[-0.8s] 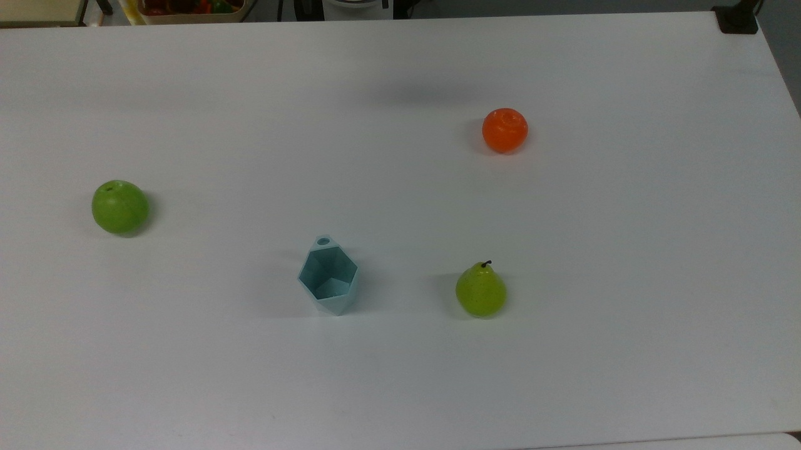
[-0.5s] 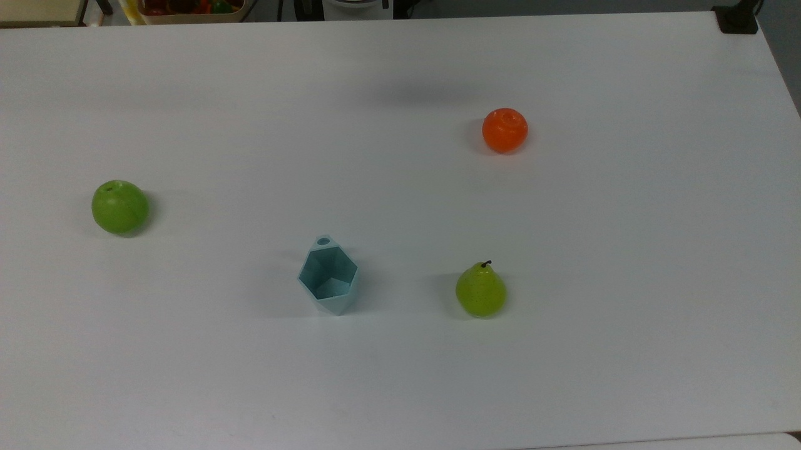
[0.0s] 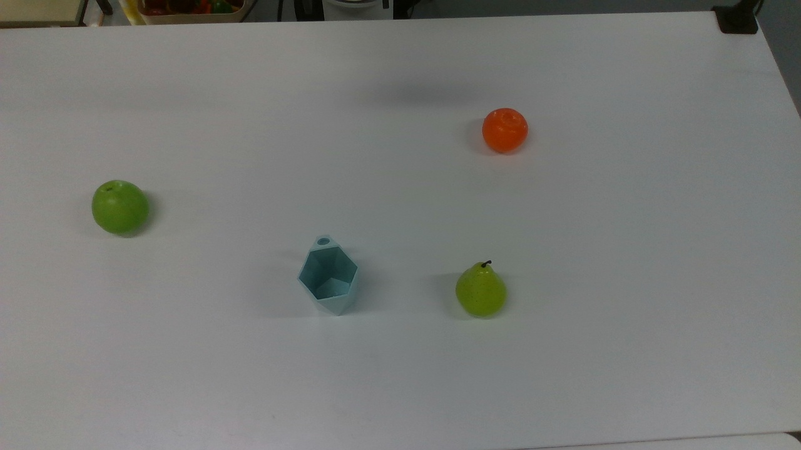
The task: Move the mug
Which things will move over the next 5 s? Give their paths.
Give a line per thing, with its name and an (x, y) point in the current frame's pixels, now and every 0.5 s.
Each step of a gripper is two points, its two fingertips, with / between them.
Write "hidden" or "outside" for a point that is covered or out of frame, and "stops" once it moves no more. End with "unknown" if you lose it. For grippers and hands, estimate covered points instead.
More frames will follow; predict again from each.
gripper: (311, 10)/(380, 6) (308, 11)/(378, 6) (312, 25)/(371, 17) (318, 88)/(368, 82) (303, 154)/(351, 150) (297, 208)/(342, 205) (298, 235)/(342, 233) (303, 253)/(345, 250) (313, 260)/(341, 258) (320, 261)/(335, 260) (319, 260)/(334, 259)

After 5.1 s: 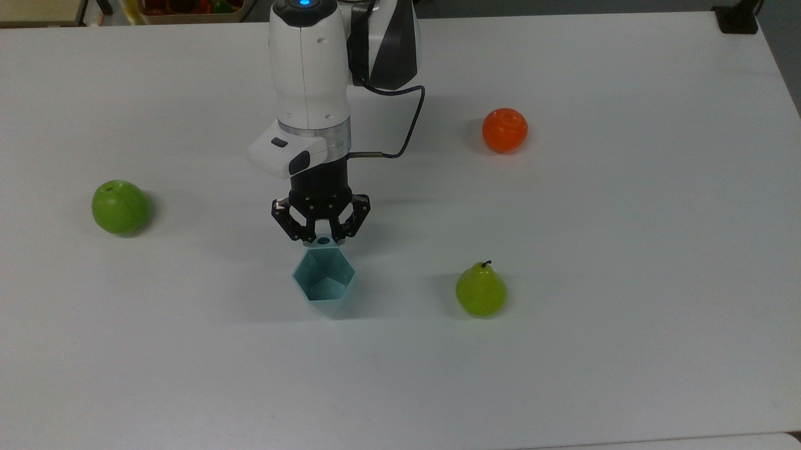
teal hexagonal mug: (324, 278) (321, 244) (316, 164) (303, 120) (299, 129) (297, 136) stops
gripper: (318, 258)/(333, 258) (315, 225)/(331, 224) (307, 143)/(323, 142) (294, 103)/(309, 102) (290, 110)/(304, 108) (290, 122)/(304, 121) (290, 123)/(304, 122) (292, 122)/(308, 120) (285, 120)/(318, 116) (264, 79)/(319, 70) outside

